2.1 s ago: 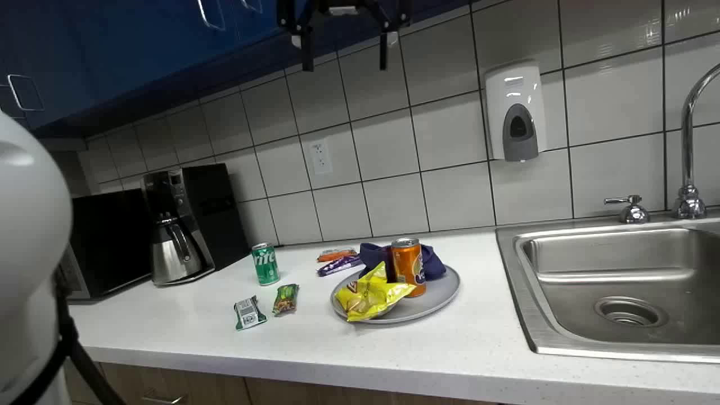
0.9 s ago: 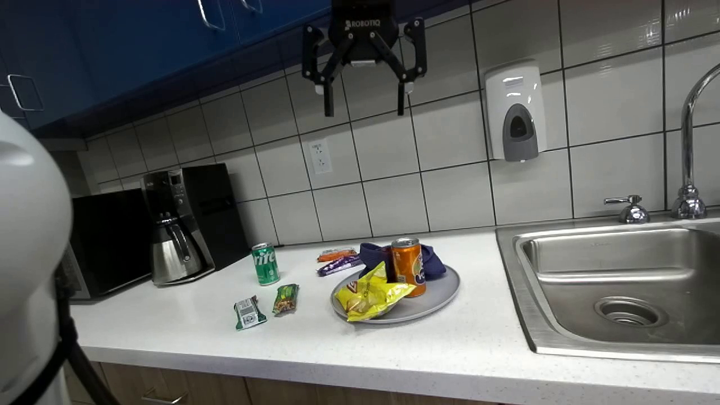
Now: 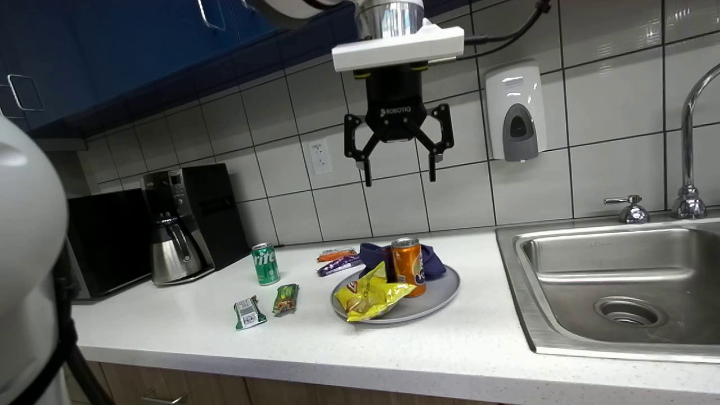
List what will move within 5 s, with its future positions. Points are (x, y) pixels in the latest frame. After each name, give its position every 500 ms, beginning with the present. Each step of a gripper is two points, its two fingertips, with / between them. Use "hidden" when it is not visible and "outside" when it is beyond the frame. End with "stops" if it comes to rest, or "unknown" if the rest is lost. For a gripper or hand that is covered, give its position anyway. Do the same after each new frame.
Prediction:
orange soda can: (409, 268) (409, 268) (409, 268) (409, 268) (409, 268) (409, 268) (409, 268) (409, 268) (409, 268) (407, 261) (411, 248)
gripper: (432, 181)/(374, 187) (439, 206)/(384, 213) (442, 228)/(391, 236) (440, 238)/(393, 247) (438, 240)/(393, 249) (428, 244)/(384, 251) (428, 248)/(385, 255) (428, 252)/(388, 258) (423, 256)/(394, 260) (420, 250)/(392, 254) (423, 236)/(394, 240)

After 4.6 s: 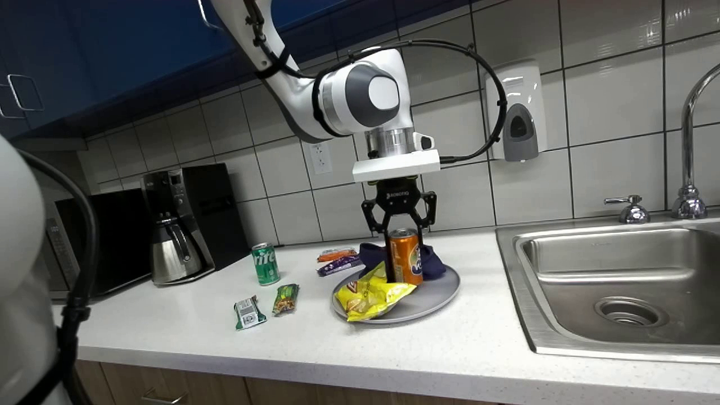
orange soda can: (406, 259) (412, 245) (429, 239) (443, 239) (454, 251) (465, 262) (471, 277) (479, 294) (487, 301) stops
gripper: (420, 247)/(391, 251) (426, 234)/(396, 237) (442, 224)/(410, 228) (465, 223)/(430, 227) (477, 229)/(439, 233) (491, 246)/(450, 250) (491, 262)/(449, 264) (501, 281)/(457, 284) (508, 286)/(465, 289) (512, 282)/(464, 287) (519, 271)/(455, 277)

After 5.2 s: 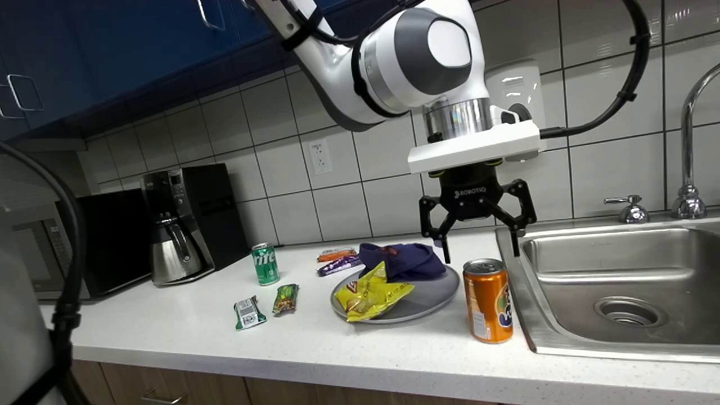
gripper: (514, 257)/(452, 264) (486, 210)/(431, 220) (475, 204)/(422, 213) (475, 204)/(422, 213) (476, 209)/(424, 216) (466, 222)/(419, 227) (448, 231)/(408, 231) (431, 241)/(398, 237) (422, 250)/(394, 244) (419, 267)/(393, 260) (419, 273)/(394, 265)

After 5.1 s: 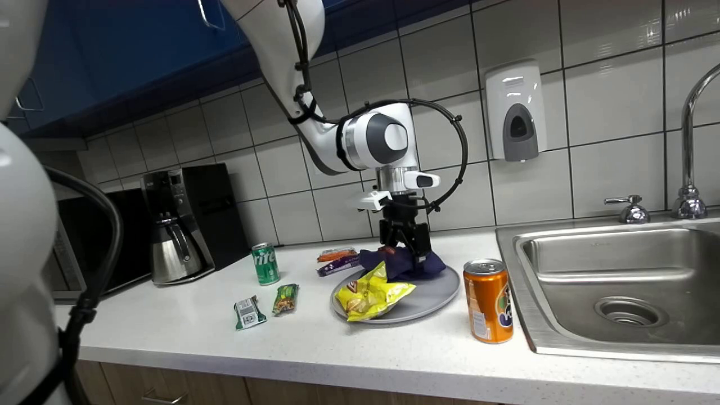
dark blue cloth: (402, 264) (401, 264) (399, 262) (399, 260) (399, 251) (405, 234) (414, 227) (427, 220) (434, 219) (443, 225) (449, 232)
gripper: (419, 273)/(394, 265) (414, 275)/(399, 270) (407, 273)/(404, 272) (407, 270)/(404, 269) (405, 254)/(402, 253) (406, 230)/(403, 229) (415, 220)/(413, 219) (428, 214)/(425, 213) (435, 213)/(432, 212) (443, 220)/(440, 220) (451, 233)/(448, 233)

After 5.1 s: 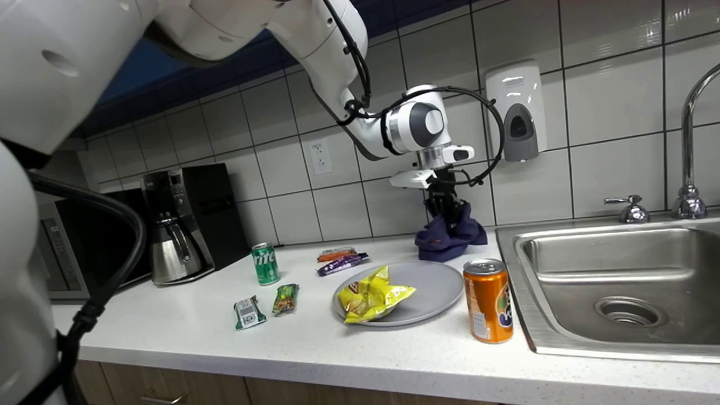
gripper: (452, 237)/(449, 236) (459, 247)/(453, 245) (465, 240)/(444, 236) (463, 228)/(435, 224) (452, 226)/(419, 223) (430, 230)/(392, 228) (417, 237)/(374, 237) (410, 243)/(364, 249) (394, 251)/(349, 261) (388, 259)/(344, 269) (388, 259)/(344, 269)

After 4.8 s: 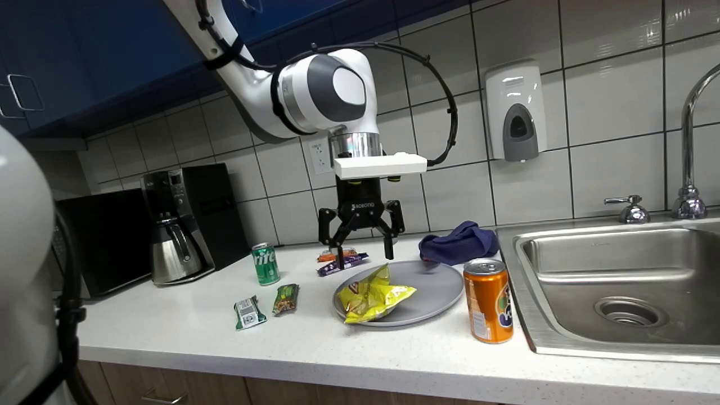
yellow chip bag: (374, 296) (374, 296) (374, 297) (374, 297) (375, 298) (374, 296) (373, 290) (372, 279) (370, 268) (373, 254) (378, 251)
gripper: (388, 259)/(344, 269) (387, 262)/(344, 271) (381, 267)/(341, 278) (382, 280)/(344, 293) (380, 281)/(346, 293) (371, 286)/(359, 291) (365, 288)/(365, 288) (362, 278)/(362, 279) (363, 261)/(363, 261) (367, 248)/(366, 248) (374, 245)/(374, 245)

